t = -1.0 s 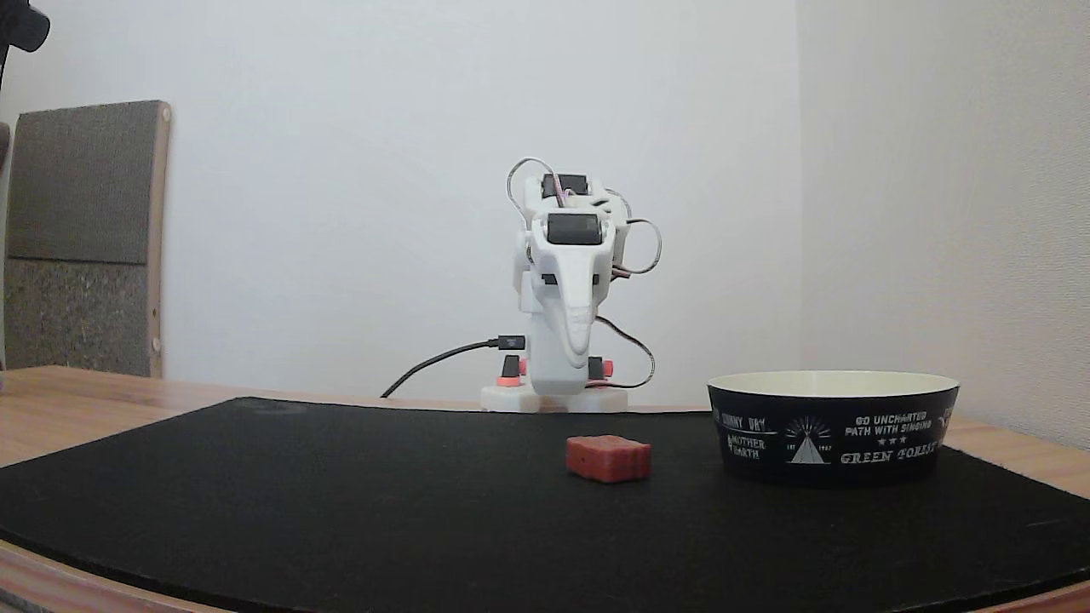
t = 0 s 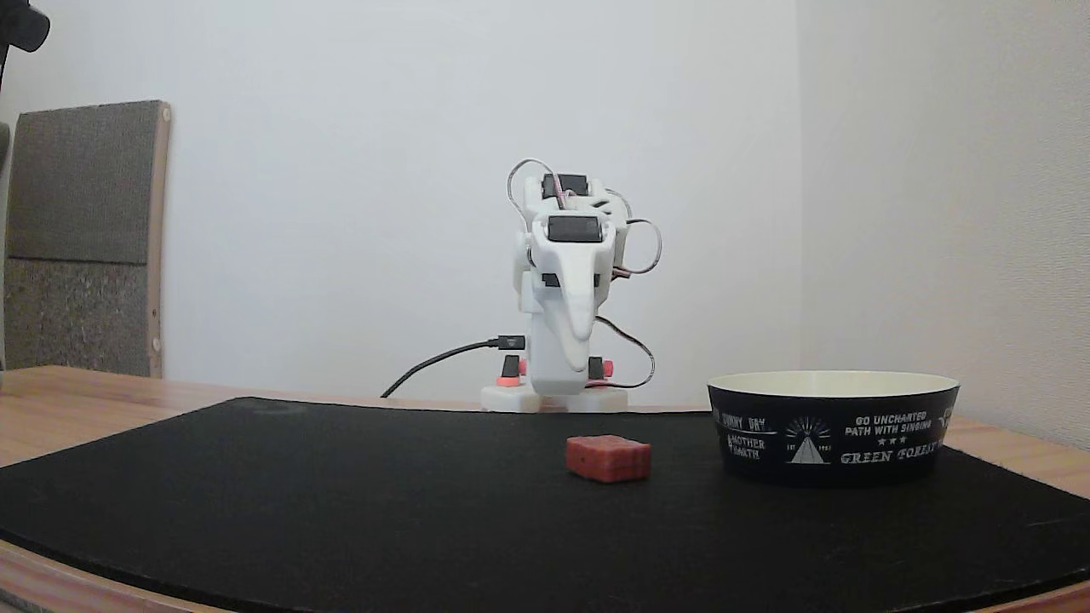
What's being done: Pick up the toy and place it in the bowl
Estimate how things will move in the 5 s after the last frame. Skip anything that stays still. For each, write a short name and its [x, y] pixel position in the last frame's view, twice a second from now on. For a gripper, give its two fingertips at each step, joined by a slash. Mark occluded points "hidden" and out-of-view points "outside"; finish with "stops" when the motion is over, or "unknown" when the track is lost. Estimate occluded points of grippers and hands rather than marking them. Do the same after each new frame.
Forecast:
red toy block: [608, 458] [608, 458] [608, 458] [608, 458] [608, 458] [609, 458] [619, 422] [635, 363] [824, 332] hidden hidden
white robot gripper: [579, 361]/[581, 337] [579, 361]/[582, 301] [577, 381]/[589, 342] [563, 408]/[593, 386] [548, 436]/[597, 429] [570, 451]/[631, 458] [591, 424]/[656, 430] [606, 370]/[671, 366] [797, 359]/[858, 324] [647, 305]/[676, 264] [599, 337]/[610, 311]

